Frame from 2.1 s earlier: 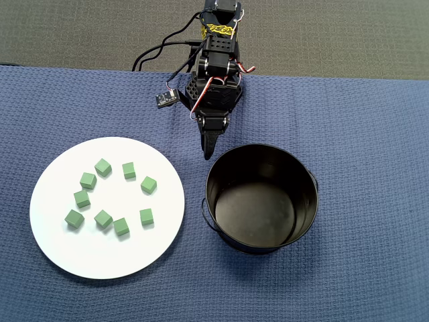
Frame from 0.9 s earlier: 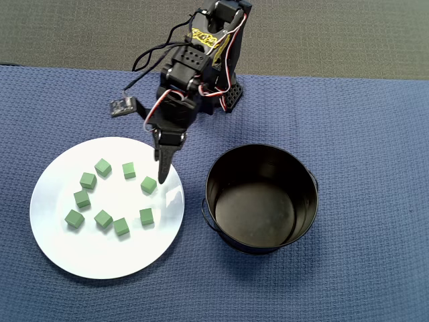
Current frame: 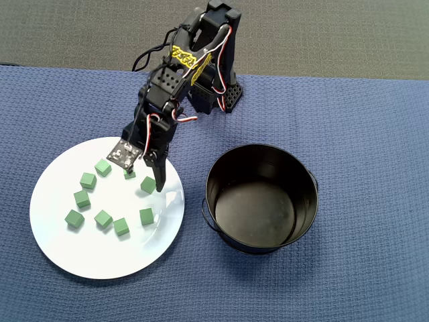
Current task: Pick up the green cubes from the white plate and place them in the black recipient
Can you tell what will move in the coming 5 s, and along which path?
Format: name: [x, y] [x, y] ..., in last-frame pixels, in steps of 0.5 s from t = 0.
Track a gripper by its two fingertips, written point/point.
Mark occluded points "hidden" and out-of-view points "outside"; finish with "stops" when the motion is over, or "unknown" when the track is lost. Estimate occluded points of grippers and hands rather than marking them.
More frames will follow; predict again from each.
green cube: [149, 184] [149, 184] [149, 184] [160, 164] [199, 183] [255, 228] [266, 237] stops
gripper: [130, 179]/[149, 190] [132, 189]/[151, 199] [141, 189]/[157, 197] [144, 181]/[146, 183] [215, 160]/[217, 161] [216, 170]/[232, 177] [132, 187]/[132, 190] [141, 205]/[141, 226] [147, 208]/[148, 227] [146, 212]/[147, 223] [144, 202]/[144, 204]

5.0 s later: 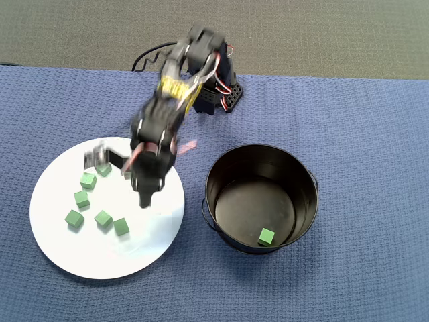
green cube: hidden [229, 155] [244, 224] [245, 239] stops
green cube: [129, 170] [129, 170] [129, 170] [129, 170] [129, 170] [129, 170] [129, 170] [129, 170] [137, 168] [195, 181] [252, 205]
gripper: [144, 202]/[144, 204] [224, 156]/[225, 157] [231, 178]/[244, 192] [136, 167]/[136, 171] [137, 149]/[144, 165] [126, 154]/[136, 168] [121, 161]/[128, 174] [123, 167]/[128, 176] [124, 165]/[125, 167] [198, 182]/[199, 184] [230, 183]/[251, 202]

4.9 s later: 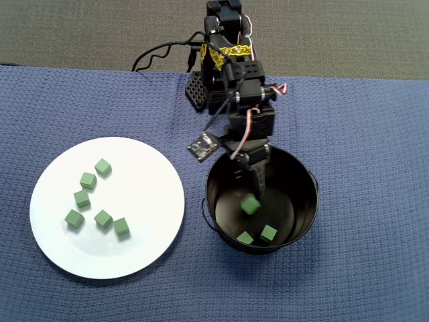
green cube: [250, 205] [258, 208] [261, 210] [261, 210] [261, 210] [262, 211] [264, 212] stops
green cube: [103, 167] [103, 167] [103, 167] [103, 167] [101, 166] [136, 170] [196, 178] [257, 185] [256, 178] stops
gripper: [243, 183]/[253, 193] [131, 164]/[140, 178] [105, 158]/[118, 168] [97, 163]/[110, 173] [89, 166]/[91, 167] [137, 157]/[138, 159] [223, 178]/[224, 179] [233, 172]/[258, 183] [114, 168]/[129, 179] [95, 172]/[105, 181] [84, 176]/[94, 185]

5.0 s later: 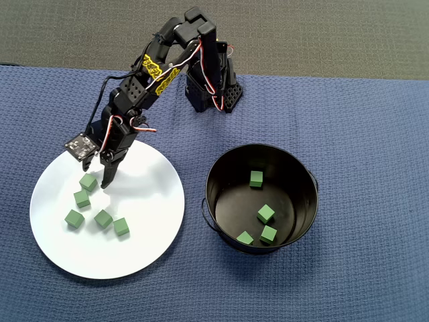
green cube: [265, 214] [265, 214] [265, 214] [265, 214] [265, 214] [272, 220] stops
green cube: [88, 182] [80, 177] [105, 170] [153, 162] [200, 154] [249, 184] [258, 192] stops
gripper: [84, 176]/[94, 185] [72, 178]/[81, 187] [70, 179]/[72, 181] [119, 156]/[120, 157] [189, 156]/[190, 157] [253, 178]/[273, 188] [134, 173]/[146, 183] [98, 183]/[98, 183] [81, 186]/[81, 186] [79, 190]/[79, 190] [78, 190]/[80, 204]

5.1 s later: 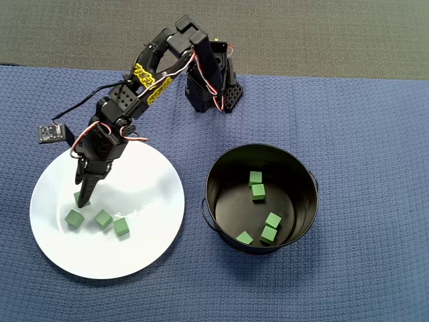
green cube: [82, 199] [81, 195] [79, 187] [103, 164] [219, 160] [247, 179] [275, 198] [286, 206] stops
gripper: [76, 189]/[78, 203] [77, 193]/[79, 207] [76, 194]/[77, 196] [88, 163]/[88, 165] [230, 162]/[231, 163] [206, 171]/[225, 180] [102, 198]/[120, 211] [110, 206]/[119, 220] [115, 203]/[116, 216] [121, 210]/[119, 224] [132, 216]/[131, 231]

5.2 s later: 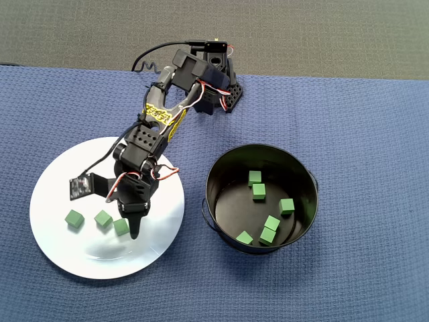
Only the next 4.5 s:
green cube: [121, 227] [121, 227] [119, 224] [128, 186] [179, 188] [241, 203] [265, 209] stops
gripper: [132, 216]/[133, 232] [116, 220]/[124, 234] [112, 226]/[113, 228] [118, 202]/[119, 204] [184, 164]/[184, 166] [246, 175]/[261, 186] [124, 188]/[124, 189] [114, 200]/[112, 218] [107, 208]/[105, 226] [106, 211]/[106, 226]

